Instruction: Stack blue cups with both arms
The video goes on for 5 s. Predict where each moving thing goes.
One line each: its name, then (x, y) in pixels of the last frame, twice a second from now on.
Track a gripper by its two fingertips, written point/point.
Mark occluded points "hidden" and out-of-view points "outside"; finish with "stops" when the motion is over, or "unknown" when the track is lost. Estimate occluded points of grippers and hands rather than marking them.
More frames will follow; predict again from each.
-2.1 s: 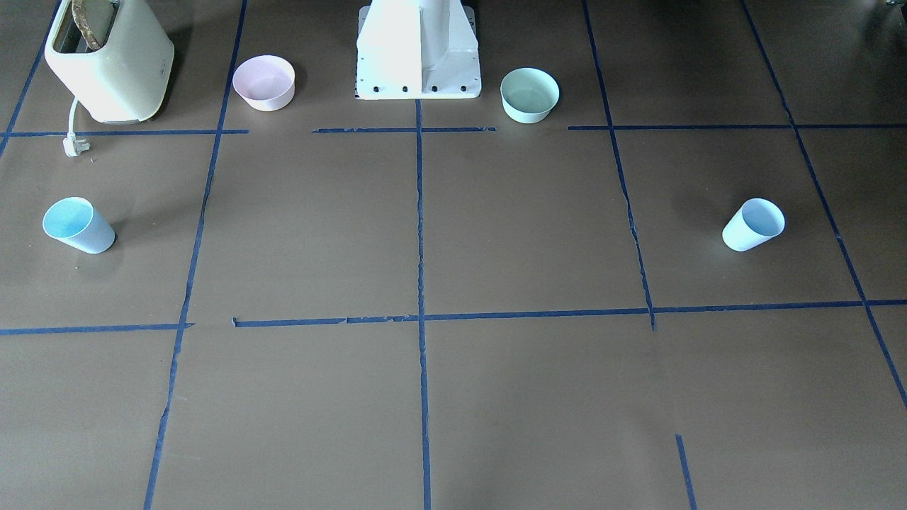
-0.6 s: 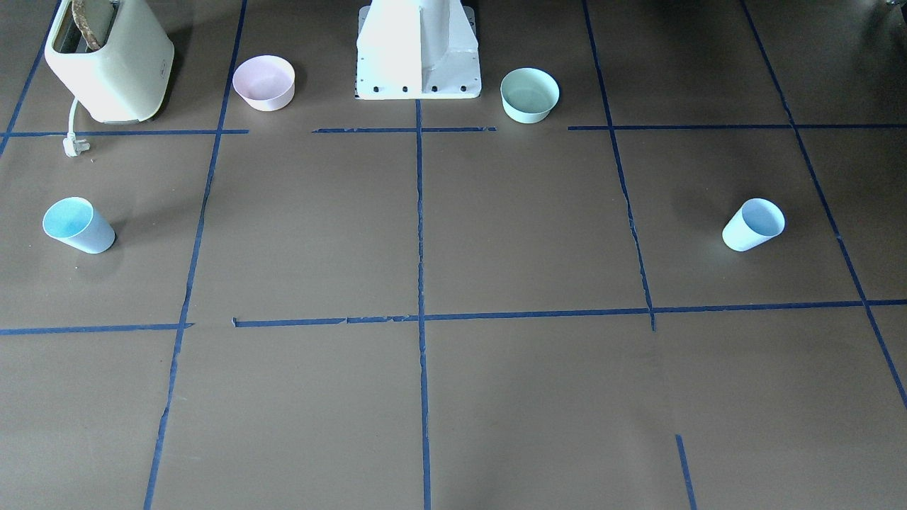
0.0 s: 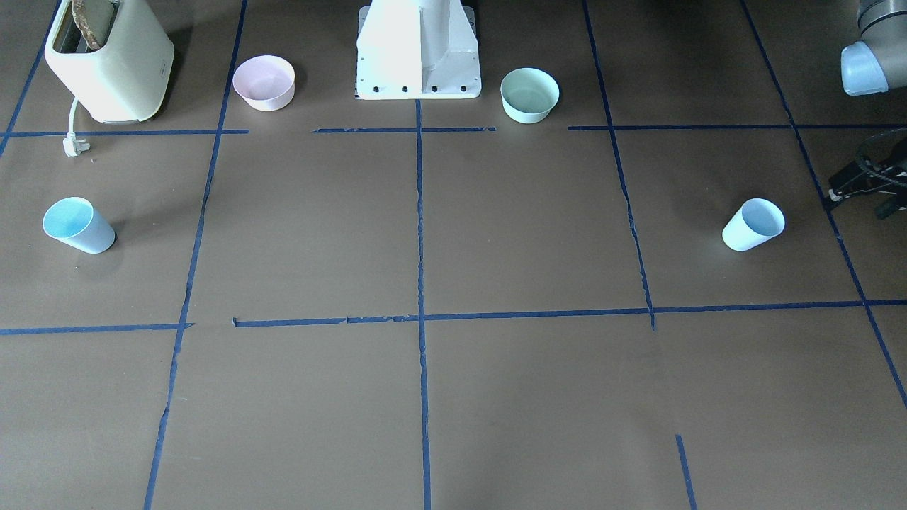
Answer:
light blue cup: (753, 225) (753, 225) (753, 225) (733, 227) (691, 231) (650, 235) (584, 233) (506, 227) (429, 222) stops
robot's left gripper: (873, 216)/(825, 209) (823, 224)/(777, 222) (802, 223)/(757, 221) (778, 224)/(759, 223) (746, 215)/(745, 215) (689, 230)/(688, 230) (563, 232)/(561, 232) (468, 215)/(466, 215) (443, 215)/(441, 216) (454, 210)/(421, 213) (510, 203)/(458, 203)

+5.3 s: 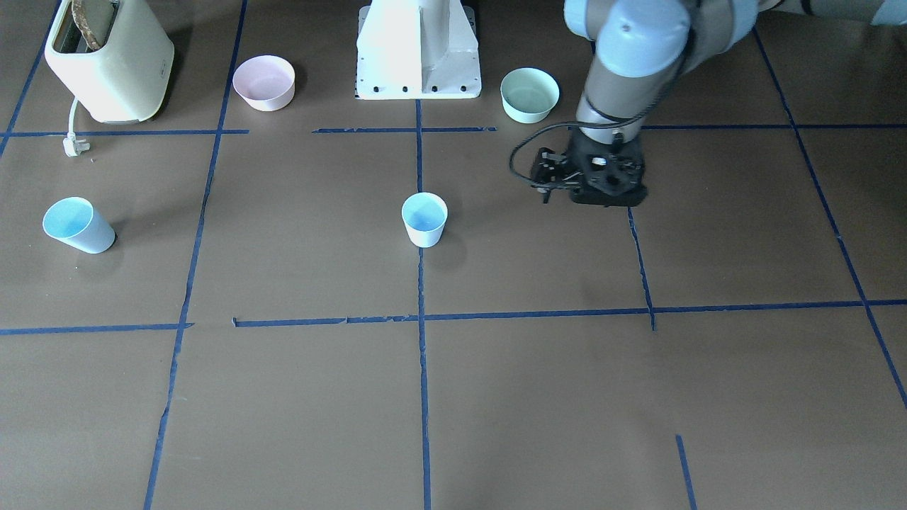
light blue cup: (78, 225) (78, 225) (78, 225) (78, 225) (78, 225) (78, 225) (91, 225) (110, 225) (148, 223) (269, 211) (391, 198)
robot's left gripper: (611, 203)/(556, 199) (851, 194)/(791, 182) outside outside stops
robot's right gripper: outside outside outside outside (61, 218)/(7, 223) (80, 225)/(28, 230) (78, 232)/(50, 235) (70, 232)/(67, 232) (133, 234)/(130, 234) (308, 217)/(306, 217) (410, 200)/(408, 200)

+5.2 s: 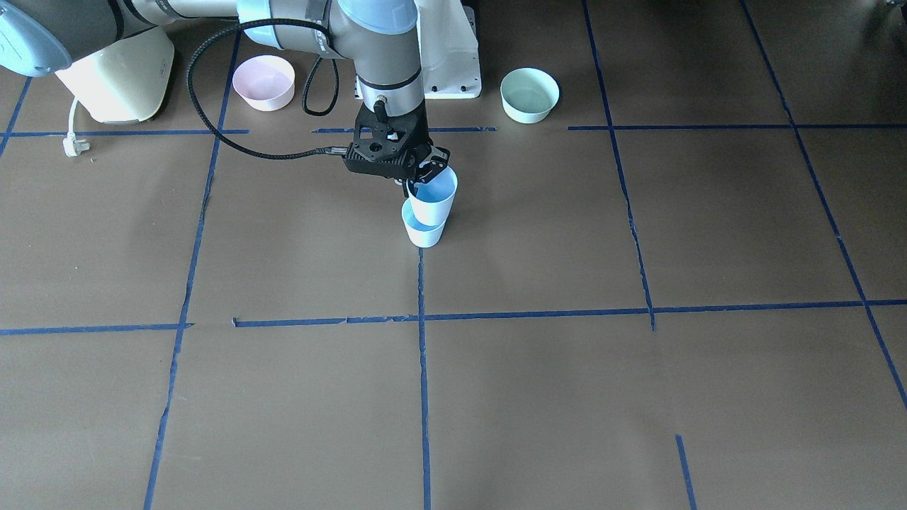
light blue cup: (432, 194) (429, 201) (426, 208) stops
robot's right gripper: (414, 200)/(412, 200) (410, 200)/(408, 200) (421, 202)/(392, 197) (338, 240)/(278, 239) (94, 259)/(26, 272) outside outside stops

